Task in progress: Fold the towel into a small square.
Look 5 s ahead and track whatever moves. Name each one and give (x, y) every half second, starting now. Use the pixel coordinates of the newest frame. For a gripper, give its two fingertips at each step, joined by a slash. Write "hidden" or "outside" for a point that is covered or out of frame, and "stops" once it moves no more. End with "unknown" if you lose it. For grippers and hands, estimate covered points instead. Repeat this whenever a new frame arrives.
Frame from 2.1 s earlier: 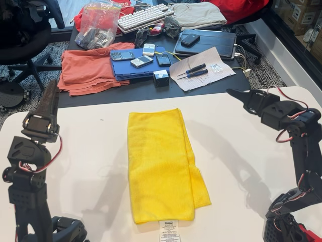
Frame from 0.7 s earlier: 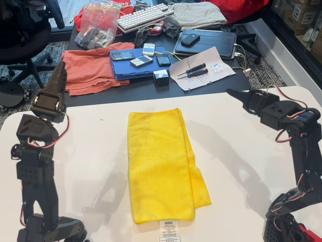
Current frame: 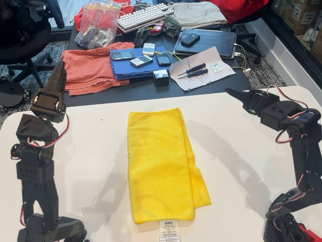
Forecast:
left gripper: (62, 60)/(64, 68) (62, 61)/(65, 69) (65, 61)/(67, 69) (56, 60)/(59, 68) (70, 70)/(72, 78) (74, 73)/(76, 81) (90, 83)/(90, 91) (103, 98)/(102, 106) (116, 120)/(114, 125) (130, 164)/(128, 166) (145, 211)/(141, 210)
right gripper: (225, 89)/(229, 93) (241, 86)/(244, 90) (232, 96)/(235, 99) (221, 104)/(224, 107) (212, 109)/(215, 112) (209, 111)/(213, 113) (207, 112)/(211, 115) (206, 116)/(209, 118) (207, 127)/(212, 128) (208, 127)/(214, 129) (224, 114)/(231, 117)

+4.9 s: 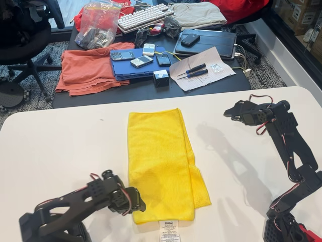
left gripper: (144, 210)/(142, 209) (145, 217)/(137, 218) (146, 219)/(134, 220) (143, 215)/(136, 217) (142, 208)/(140, 209) (142, 209)/(139, 210) (143, 210)/(140, 211) (158, 199)/(137, 205) (135, 148)/(117, 166) (89, 116)/(79, 140) (84, 113)/(74, 138)
right gripper: (223, 114)/(230, 117) (230, 111)/(237, 114) (230, 100)/(237, 105) (228, 113)/(236, 118) (220, 144)/(227, 146) (204, 178)/(213, 176) (199, 171)/(208, 171) (204, 169)/(213, 170) (205, 175)/(213, 175) (190, 209)/(197, 208) (183, 220)/(189, 219)

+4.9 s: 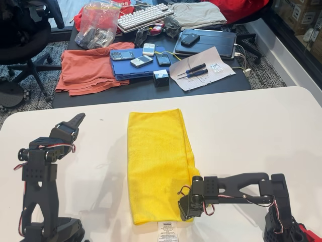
left gripper: (84, 113)/(74, 138) (82, 109)/(72, 135) (81, 107)/(71, 134) (81, 107)/(71, 134) (81, 107)/(71, 134) (81, 107)/(71, 134) (80, 107)/(71, 134) (80, 107)/(71, 134) (80, 106)/(71, 134) (77, 106)/(68, 133) (73, 106)/(64, 133)
right gripper: (183, 220)/(189, 218) (183, 222)/(187, 220) (185, 221)/(187, 220) (195, 209)/(197, 208) (203, 197)/(205, 197) (208, 201)/(212, 201) (208, 202)/(213, 202) (206, 201)/(214, 200) (204, 200)/(216, 197) (203, 202)/(216, 199) (203, 205)/(215, 202)

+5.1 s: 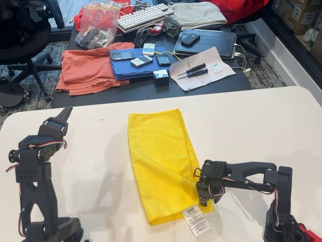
yellow towel: (167, 165) (166, 167) (165, 167) (166, 166) (169, 172) (170, 181) (174, 191) (176, 199) (176, 189) (178, 179) (179, 175)
left gripper: (71, 106)/(63, 133) (72, 102)/(64, 129) (72, 94)/(63, 122) (71, 96)/(63, 123) (93, 115)/(77, 140) (87, 121)/(73, 143) (86, 121)/(72, 143) (87, 120)/(72, 143) (87, 120)/(72, 143) (88, 122)/(74, 144) (89, 123)/(75, 144)
right gripper: (203, 206)/(215, 203) (201, 207)/(214, 206) (198, 206)/(207, 207) (202, 205)/(206, 205) (207, 208)/(210, 209) (207, 224)/(209, 224) (206, 238)/(209, 238) (201, 241)/(203, 241) (188, 201)/(191, 202) (196, 161)/(199, 163) (202, 148)/(205, 150)

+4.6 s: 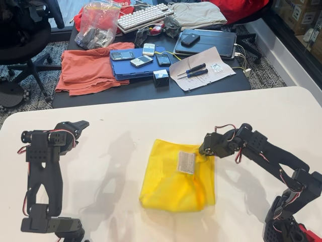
yellow towel: (179, 177) (179, 174) (180, 170) (181, 169) (182, 169) (187, 165) stops
left gripper: (89, 123)/(75, 144) (89, 123)/(75, 144) (89, 123)/(75, 144) (89, 123)/(75, 144) (89, 123)/(75, 144) (88, 122)/(74, 144) (137, 146)/(119, 159) (165, 153)/(144, 164) (185, 155)/(161, 167) (205, 156)/(179, 170) (200, 171)/(175, 176)
right gripper: (201, 152)/(203, 154) (203, 147)/(206, 149) (205, 142)/(208, 144) (204, 134)/(212, 140) (202, 127)/(216, 136) (204, 126)/(219, 136) (202, 128)/(217, 138) (217, 122)/(232, 134) (237, 114)/(250, 129) (257, 107)/(268, 124) (258, 108)/(269, 124)

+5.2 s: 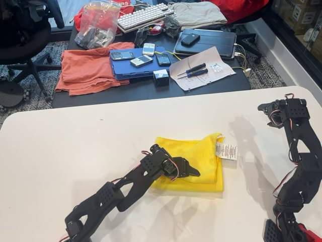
yellow towel: (187, 164) (188, 164) (188, 164) (186, 164) (180, 163) stops
left gripper: (200, 175)/(175, 178) (192, 177)/(175, 179) (181, 166)/(172, 168) (167, 153)/(163, 154) (167, 142)/(154, 149) (165, 134)/(145, 146) (175, 137)/(151, 150) (175, 140)/(153, 151) (167, 160)/(158, 163) (164, 172)/(159, 173) (163, 178)/(159, 179)
right gripper: (258, 108)/(269, 124) (259, 107)/(270, 123) (257, 103)/(267, 120) (253, 101)/(264, 118) (249, 112)/(260, 128) (247, 113)/(259, 129) (247, 113)/(259, 129) (249, 113)/(262, 128) (248, 112)/(260, 128) (248, 111)/(260, 127) (248, 109)/(260, 126)

